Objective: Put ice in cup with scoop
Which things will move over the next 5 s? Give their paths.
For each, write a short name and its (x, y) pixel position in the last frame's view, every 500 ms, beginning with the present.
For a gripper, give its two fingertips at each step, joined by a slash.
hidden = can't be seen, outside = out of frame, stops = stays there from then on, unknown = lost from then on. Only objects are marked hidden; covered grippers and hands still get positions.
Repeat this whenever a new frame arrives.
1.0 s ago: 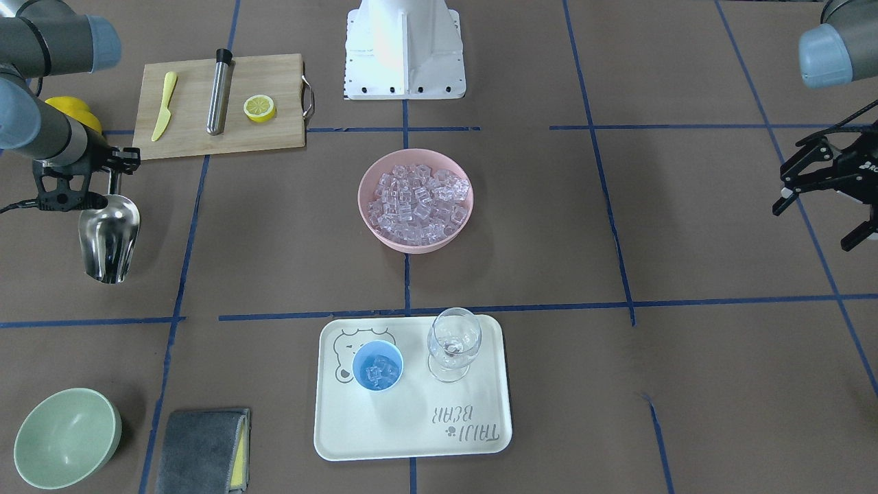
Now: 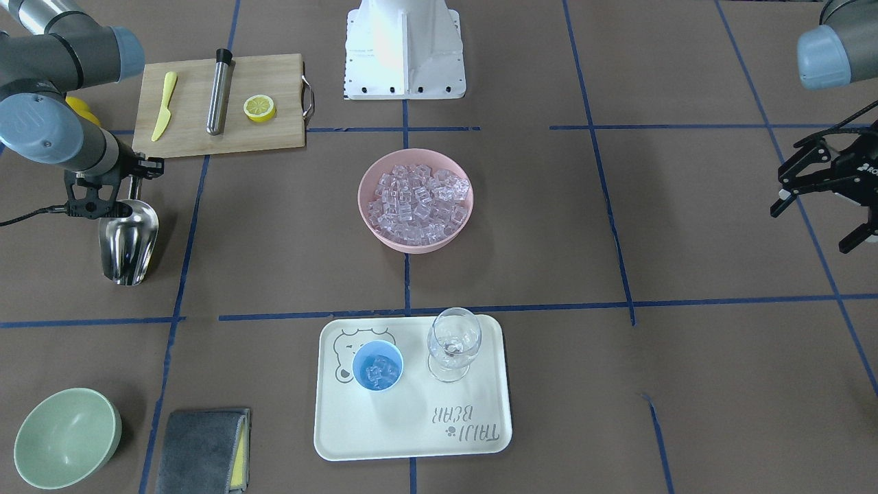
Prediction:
robot's left gripper: (839, 247)/(775, 214) (838, 247)/(775, 215) (841, 247)/(779, 216) (862, 245)/(799, 219) outside/(876, 213) outside outside outside outside stops
robot's right gripper: (151, 174)/(139, 174) (165, 172)/(121, 171) (120, 185)/(64, 184) outside outside outside outside outside outside outside outside

